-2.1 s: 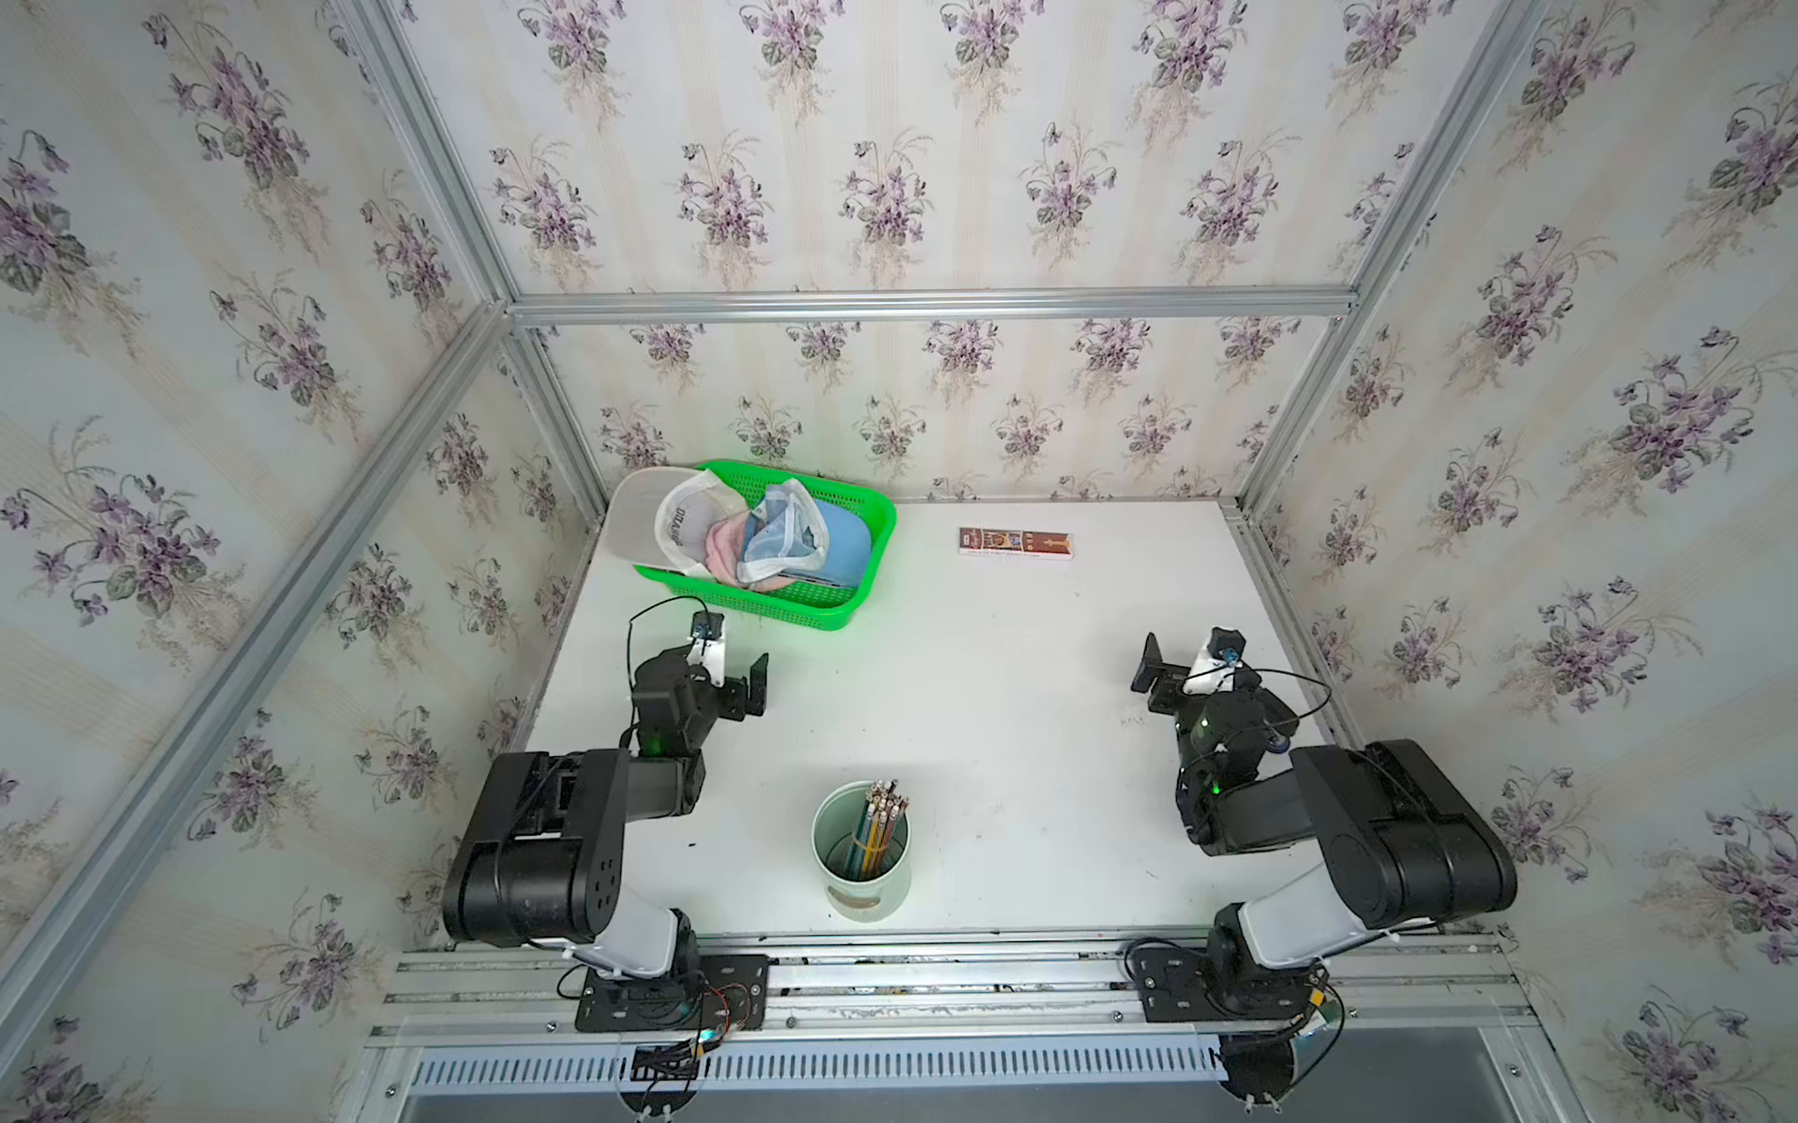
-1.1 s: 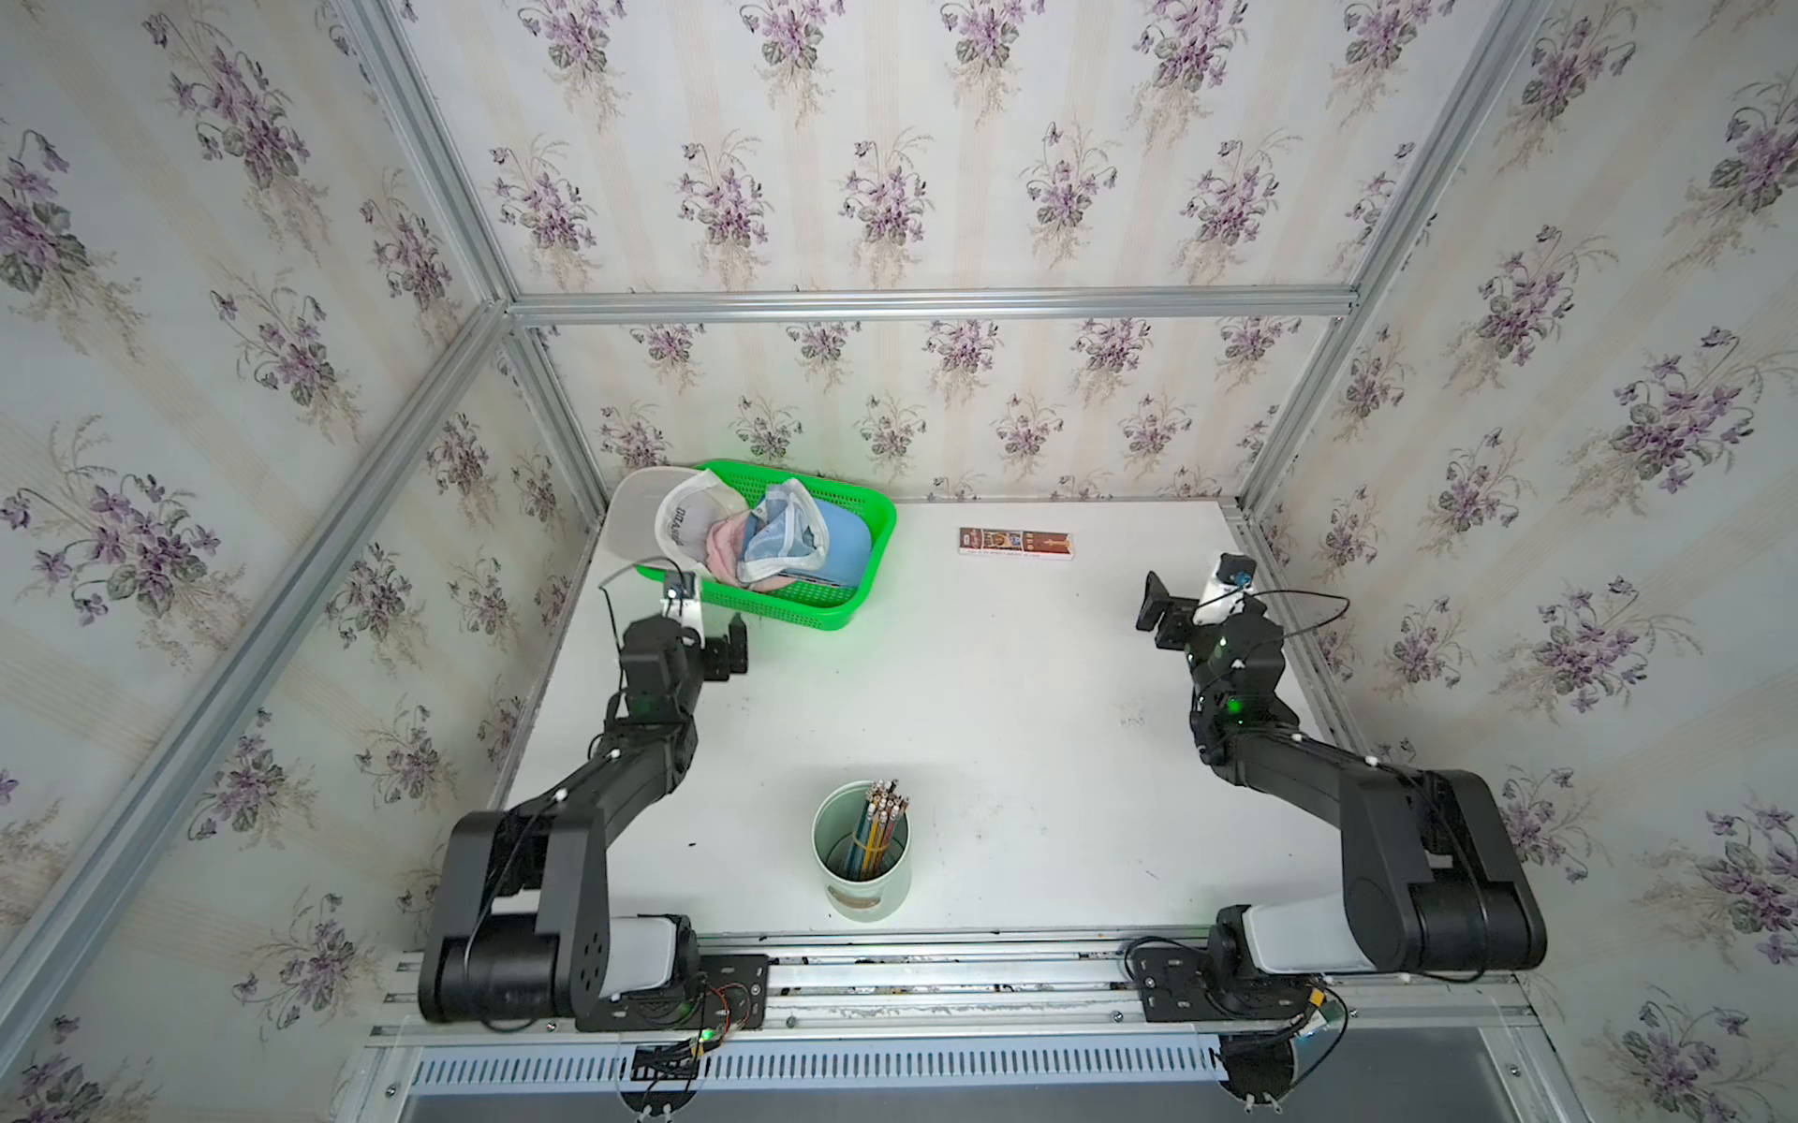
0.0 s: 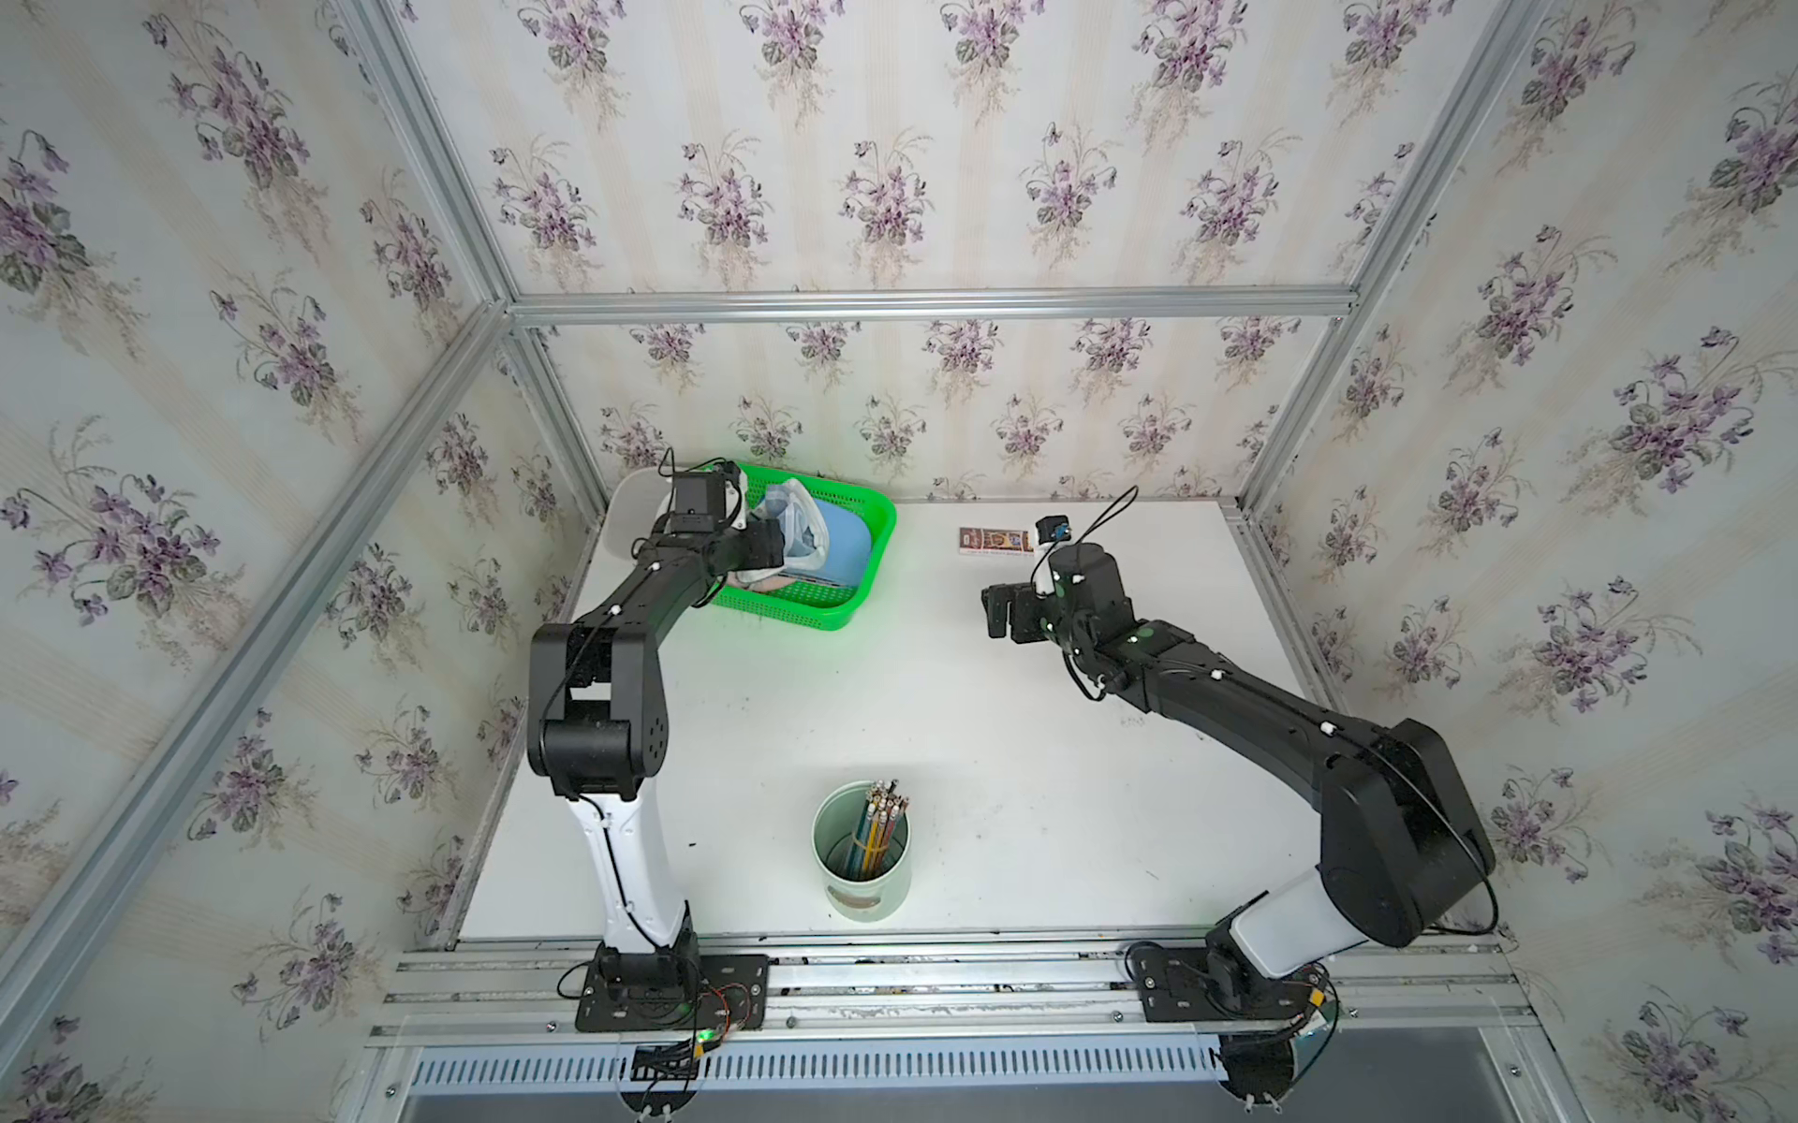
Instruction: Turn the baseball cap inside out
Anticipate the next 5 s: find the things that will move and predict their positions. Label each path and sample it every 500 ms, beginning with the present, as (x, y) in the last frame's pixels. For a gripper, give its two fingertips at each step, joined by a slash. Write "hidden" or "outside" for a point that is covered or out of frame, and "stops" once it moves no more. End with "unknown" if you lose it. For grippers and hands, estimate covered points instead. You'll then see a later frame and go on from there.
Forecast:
light blue baseball cap: (804, 536) (804, 511) (893, 600) (948, 653) (951, 649) (950, 639) (974, 623) (991, 623) (989, 632) (965, 621) (961, 606)
robot's left gripper: (737, 543)/(785, 540) (775, 505)/(778, 505) (877, 476)/(886, 477) (911, 512)/(937, 514) (772, 473)/(847, 485) (754, 508)/(828, 521) (861, 585)/(907, 636) (894, 574)/(933, 622) (924, 590)/(925, 592) (970, 601)/(970, 602) (993, 562)/(994, 562)
robot's right gripper: (986, 594)/(1049, 588) (957, 600)/(1020, 588) (945, 588)/(1013, 555) (967, 617)/(1031, 580) (943, 729)/(992, 687) (956, 688)/(958, 686) (1013, 626)/(1016, 625) (1010, 676)/(1012, 675) (1021, 683)/(1022, 682) (1031, 593)/(1051, 597) (1036, 624)/(1070, 628)

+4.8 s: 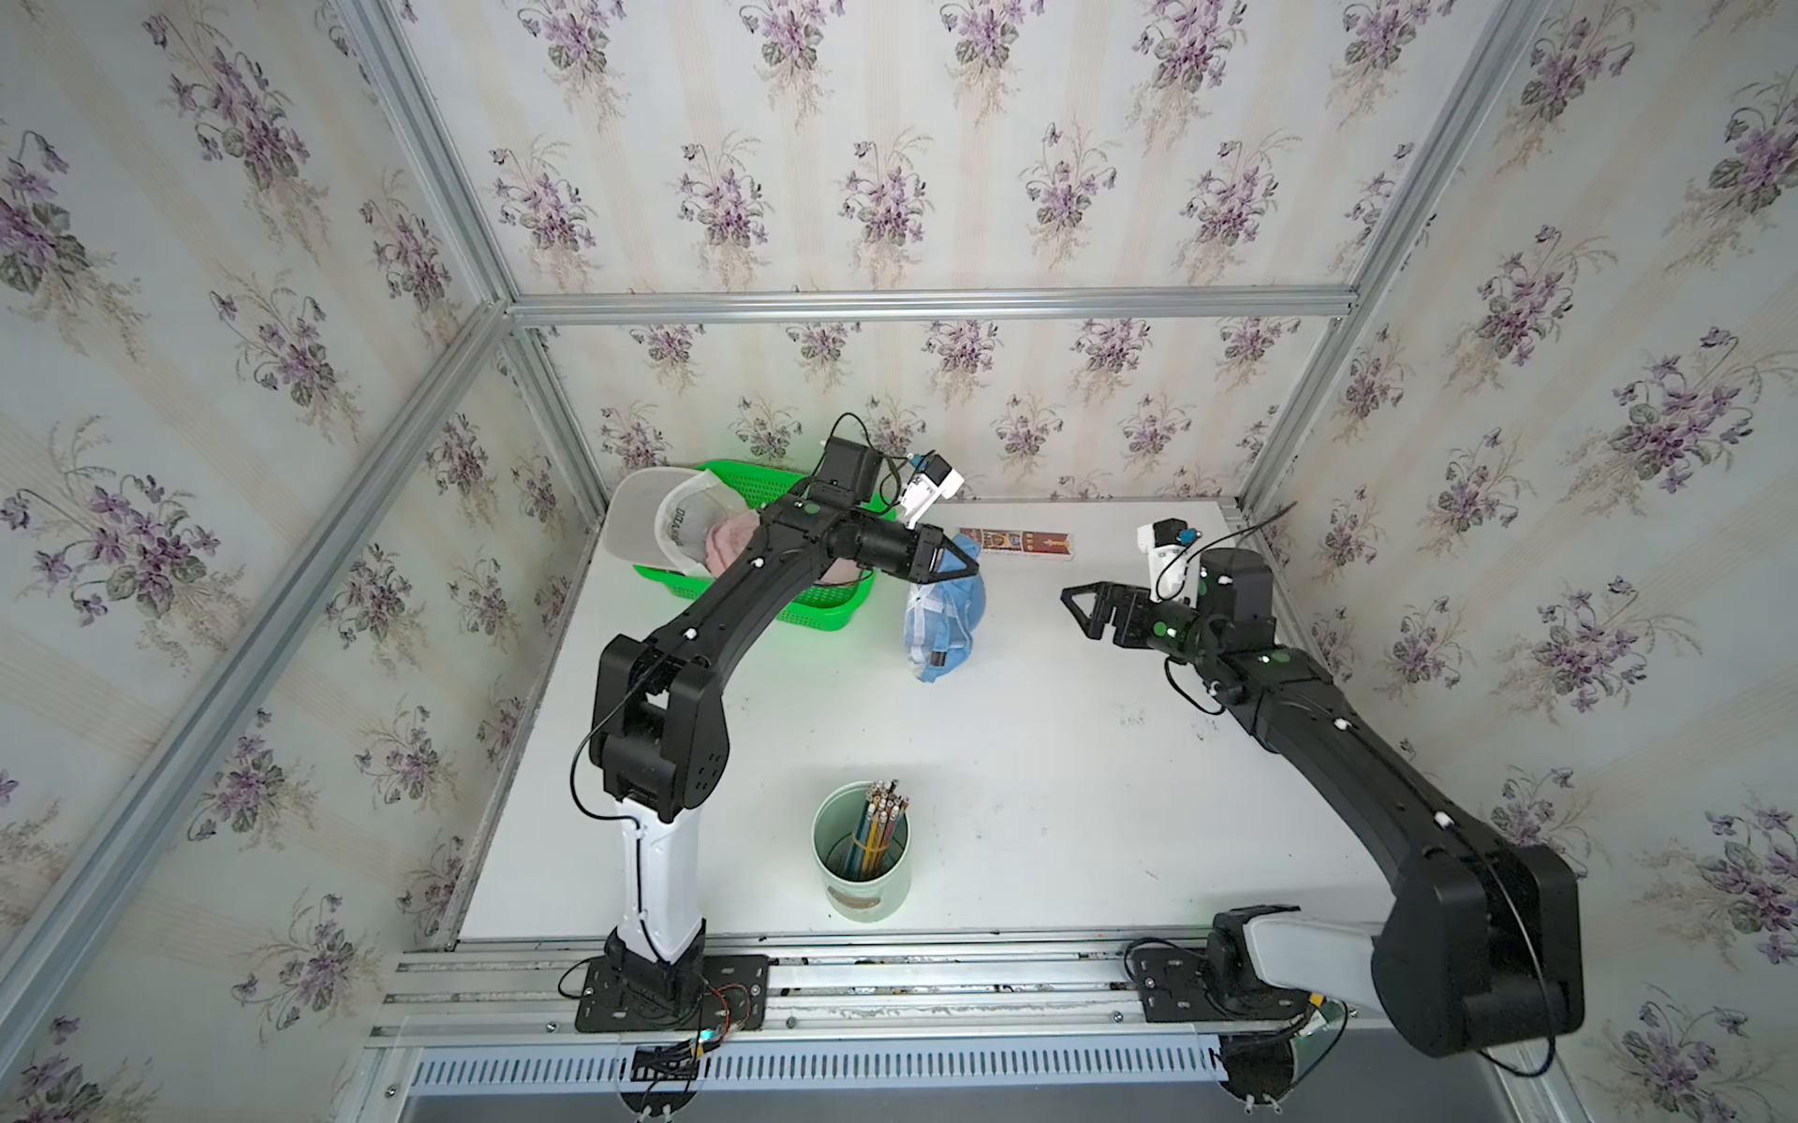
light blue baseball cap: (944, 609) (986, 601) (994, 598) (1004, 609) (1039, 606) (1035, 599) (1044, 593) (1038, 568) (1028, 573) stops
robot's left gripper: (978, 569)/(979, 569) (1003, 568)/(1004, 568) (1016, 564)/(1017, 564) (978, 567)/(980, 567) (949, 569)/(979, 569) (940, 602)/(970, 608) (973, 621)/(1006, 646) (981, 581)/(1018, 609) (987, 580)/(1021, 608) (1022, 581)/(1024, 583) (1000, 539)/(1001, 540)
robot's right gripper: (1062, 595)/(1111, 601) (1029, 614)/(1041, 624) (987, 607)/(993, 615) (1002, 599)/(1003, 599) (1048, 609)/(1051, 610) (1043, 564)/(1046, 564) (1062, 543)/(1065, 545) (1055, 539)/(1057, 541) (1043, 533)/(1046, 535) (1054, 544)/(1058, 547) (1070, 615)/(1083, 623)

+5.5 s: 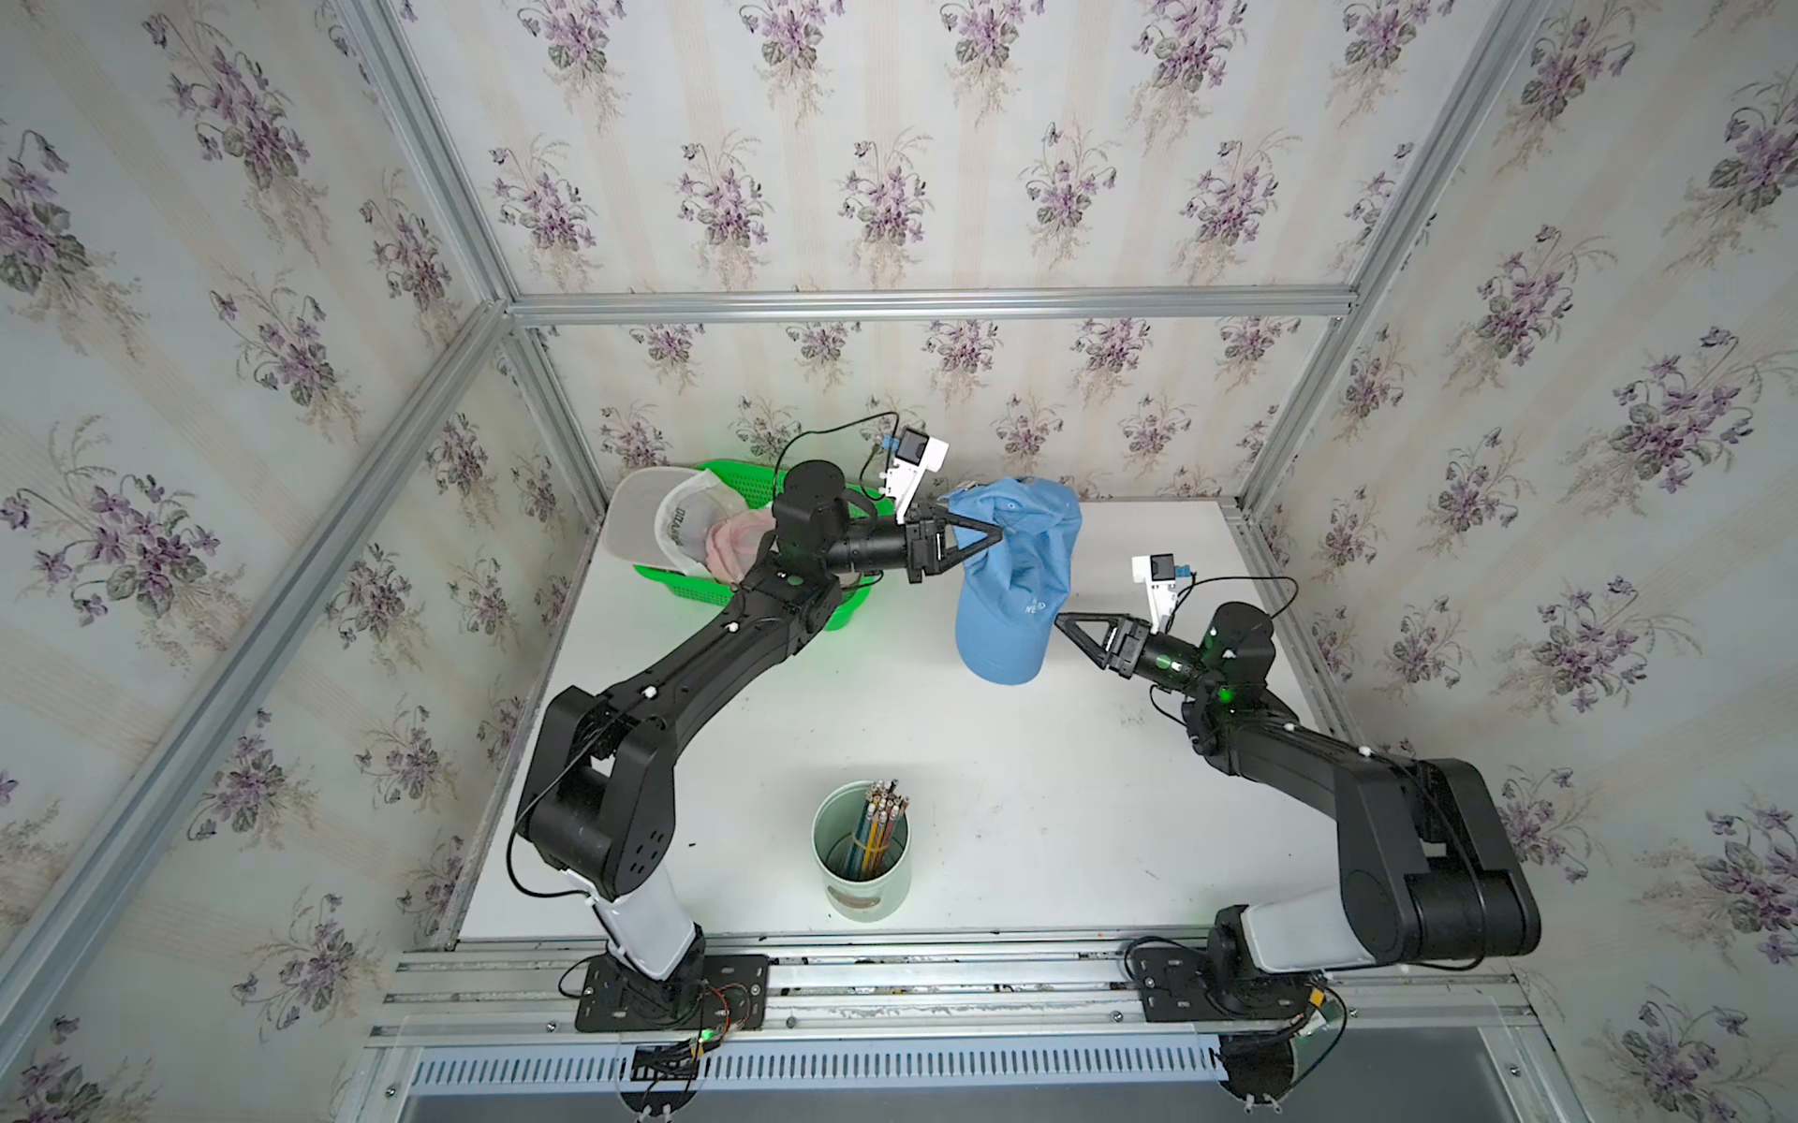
light blue baseball cap: (1014, 573) (1022, 551) (1019, 545) (1015, 539) (1033, 533) (1053, 532) (1057, 546) (1050, 556) (1048, 573) (980, 545) (1009, 588)
robot's left gripper: (1000, 533)/(1001, 534) (1003, 510)/(1004, 511) (1012, 502)/(1012, 503) (996, 494)/(996, 494) (961, 506)/(967, 508) (919, 540)/(952, 549) (976, 615)/(1013, 656) (981, 581)/(1018, 621) (981, 597)/(983, 600) (928, 572)/(932, 573) (956, 608)/(960, 610)
robot's right gripper: (1058, 619)/(1065, 619) (1058, 615)/(1054, 609) (1046, 610)/(1034, 601) (1043, 618)/(1042, 617) (1064, 634)/(1063, 632) (1060, 577)/(1061, 576) (1053, 592)/(1054, 594) (1041, 600)/(1041, 602) (1026, 592)/(1026, 595) (1058, 583)/(1065, 587) (1046, 594)/(1048, 594)

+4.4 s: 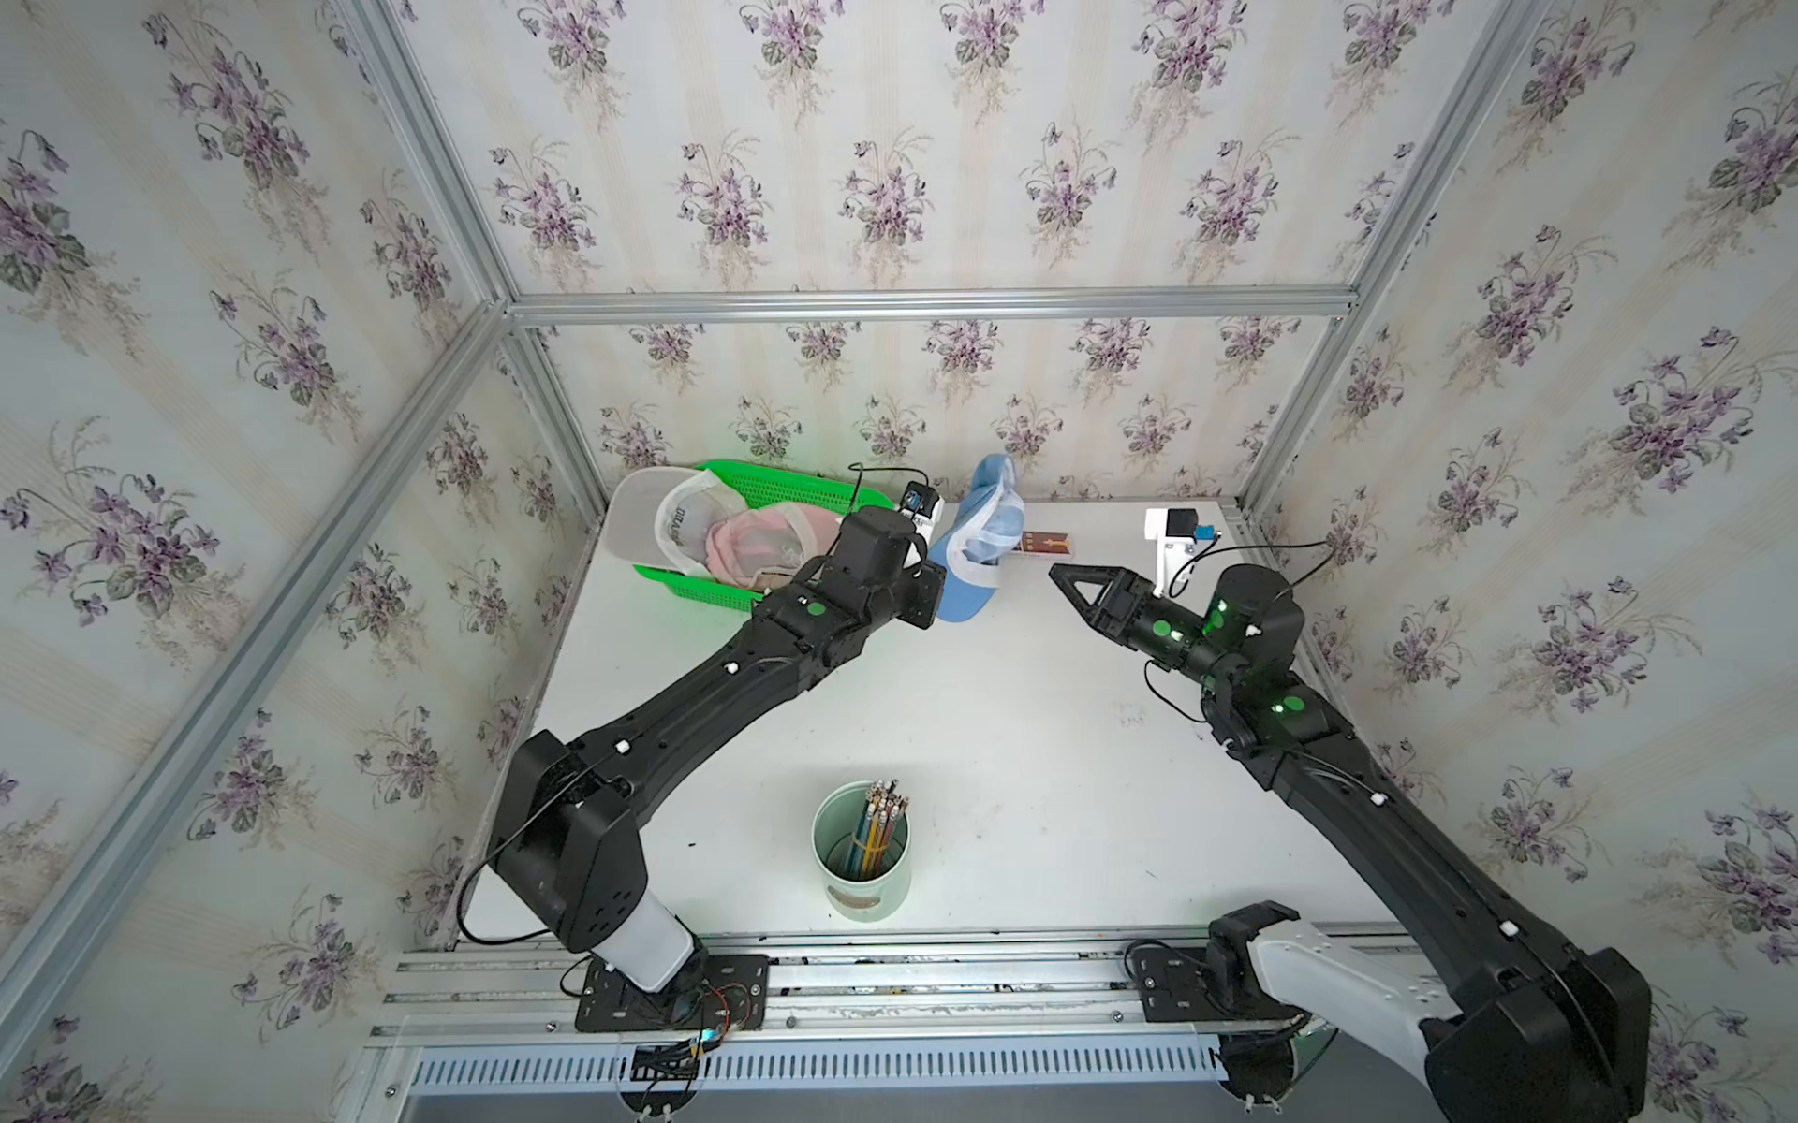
light blue baseball cap: (975, 539) (1011, 584) (997, 615) (994, 620) (1037, 655) (1056, 665) (997, 612) (1003, 590) (995, 596) (995, 612) (1020, 627)
robot's left gripper: (929, 565)/(932, 567) (953, 600)/(956, 602) (959, 629)/(962, 631) (952, 623)/(955, 625) (991, 648)/(992, 650) (1002, 646)/(1004, 648) (960, 611)/(964, 612) (971, 590)/(974, 589) (974, 602)/(978, 602) (981, 591)/(1000, 588) (921, 572)/(963, 576)
robot's right gripper: (1053, 570)/(1063, 577) (1050, 603)/(1052, 604) (958, 600)/(960, 600) (1045, 610)/(1061, 614) (1079, 622)/(1089, 623) (1013, 651)/(1017, 649) (1055, 620)/(1095, 611) (984, 649)/(1042, 618) (980, 638)/(1040, 605) (991, 618)/(995, 616) (1071, 609)/(1075, 607)

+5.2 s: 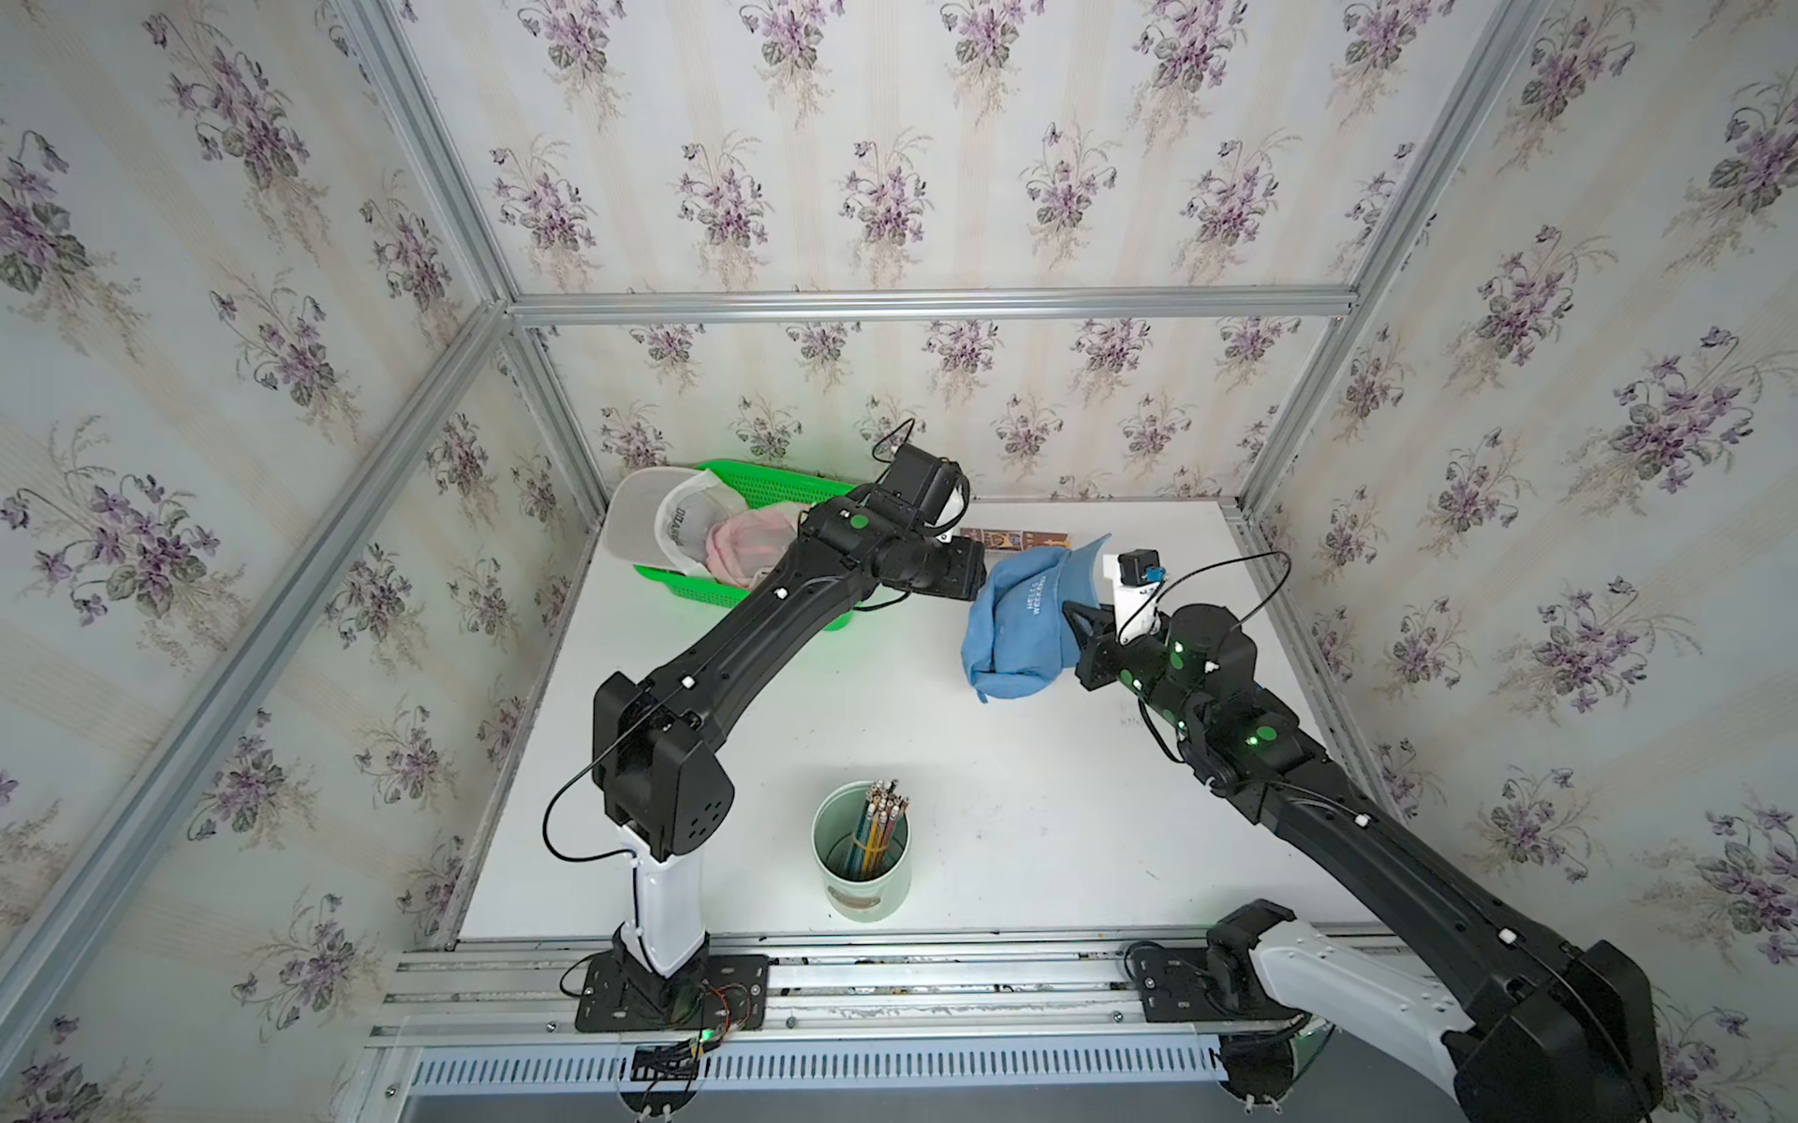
light blue baseball cap: (1031, 618) (1017, 618) (1034, 615) (1066, 605) (1084, 584) (1079, 598) (1068, 600) (1065, 601) (1072, 600) (1079, 598) (1047, 592)
robot's left gripper: (944, 573)/(986, 578) (959, 586)/(977, 589) (951, 604)/(953, 604) (967, 616)/(972, 618) (981, 603)/(1000, 612) (964, 599)/(995, 629) (981, 603)/(1010, 655) (987, 610)/(1012, 667) (1026, 606)/(1040, 646) (1033, 619)/(1034, 622) (992, 597)/(993, 600)
robot's right gripper: (1064, 606)/(1068, 604) (1055, 606)/(1059, 604) (1093, 604)/(1096, 603) (1127, 590)/(1129, 589) (1141, 573)/(1142, 571) (1121, 591)/(1122, 589) (1112, 590)/(1112, 587) (1110, 588)/(1109, 585) (1111, 592)/(1110, 589) (1124, 577)/(1123, 575) (1096, 571)/(1097, 570)

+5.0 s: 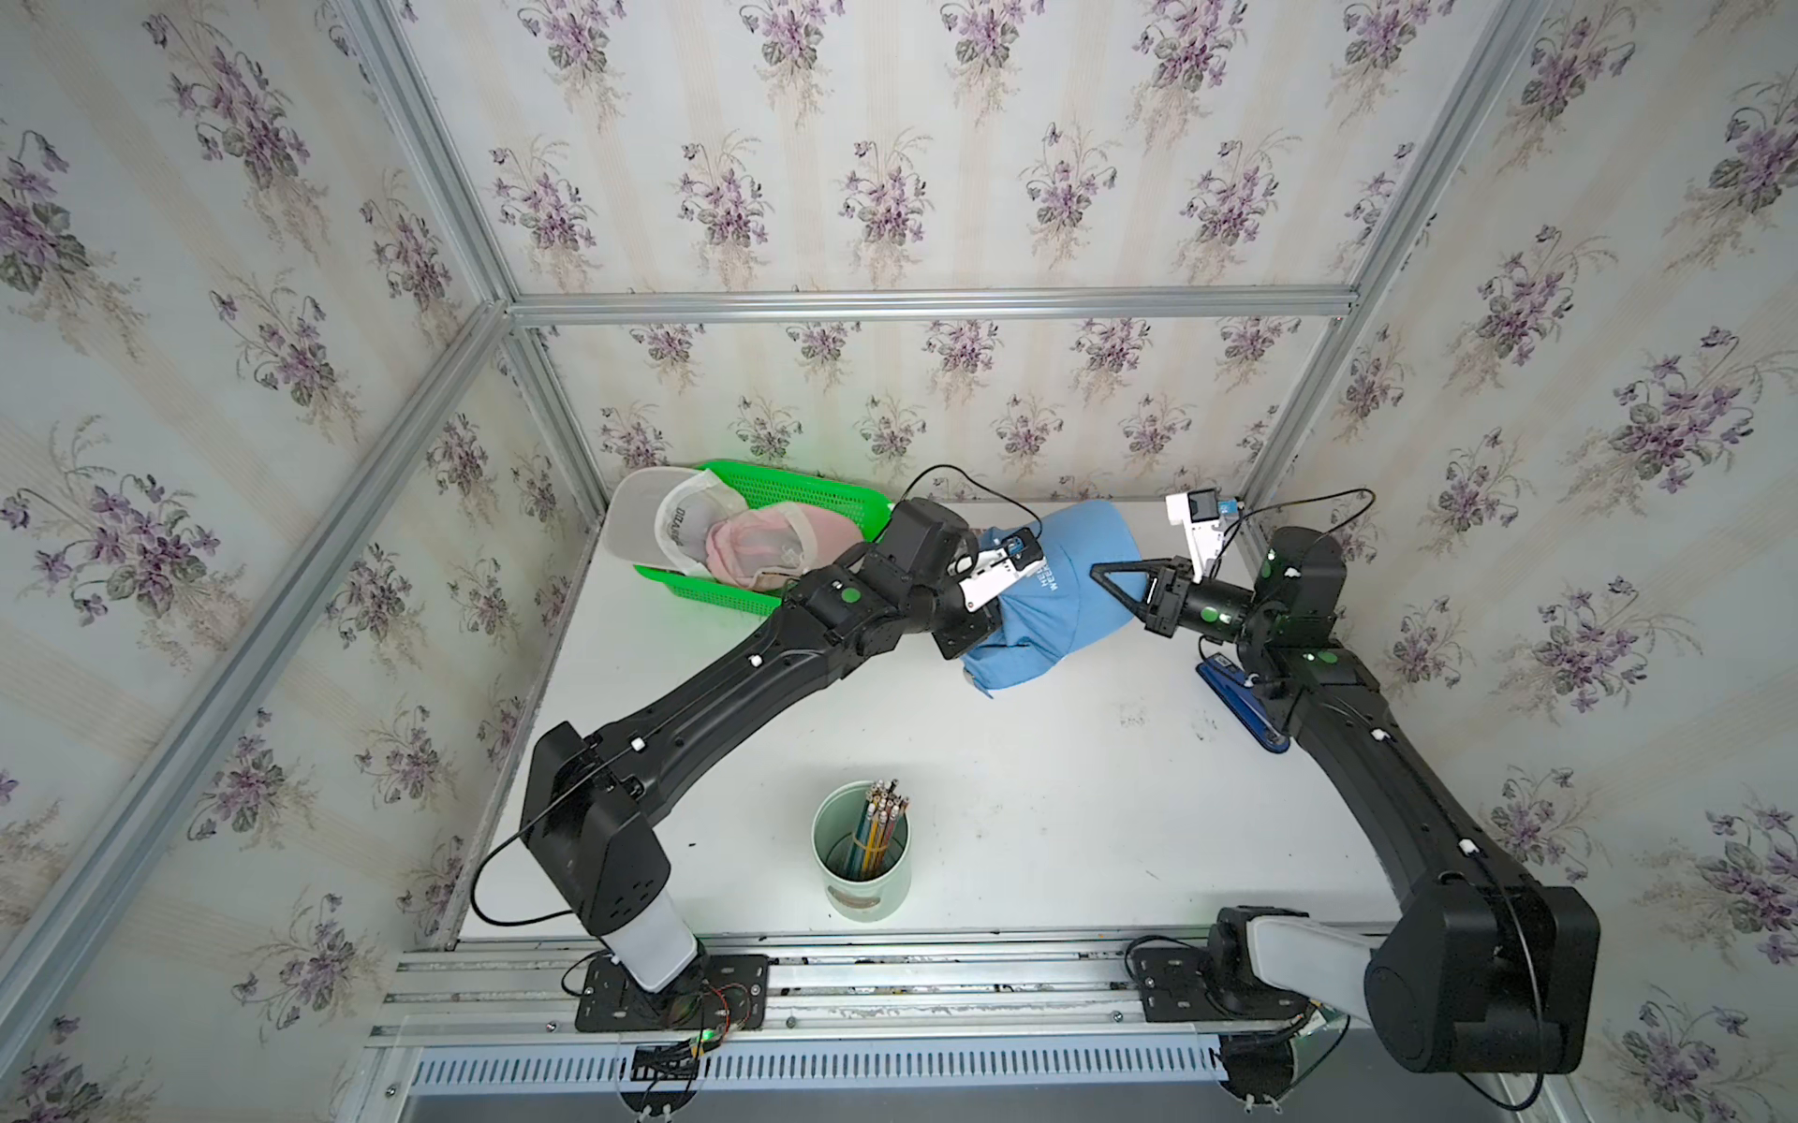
light blue baseball cap: (1048, 592) (1031, 590) (972, 503) (992, 511) (1004, 518) (1005, 535) (1003, 560) (1016, 585) (996, 577) (992, 620) (1017, 629)
robot's left gripper: (994, 598)/(995, 601) (977, 590)/(979, 592) (949, 526)/(952, 526) (973, 533)/(976, 534) (990, 538)/(993, 538) (979, 549)/(981, 549) (976, 564)/(978, 564) (1009, 612)/(1011, 612) (973, 581)/(975, 582) (951, 633)/(952, 635) (967, 620)/(968, 623)
robot's right gripper: (1096, 570)/(1098, 569) (1093, 561)/(1108, 558) (1060, 609)/(1085, 603) (1031, 608)/(1054, 591) (1017, 598)/(1028, 587) (1039, 609)/(1040, 608) (1066, 599)/(1069, 598) (1073, 584)/(1092, 581) (1071, 608)/(1105, 602) (1106, 567)/(1142, 575) (1075, 580)/(1097, 588)

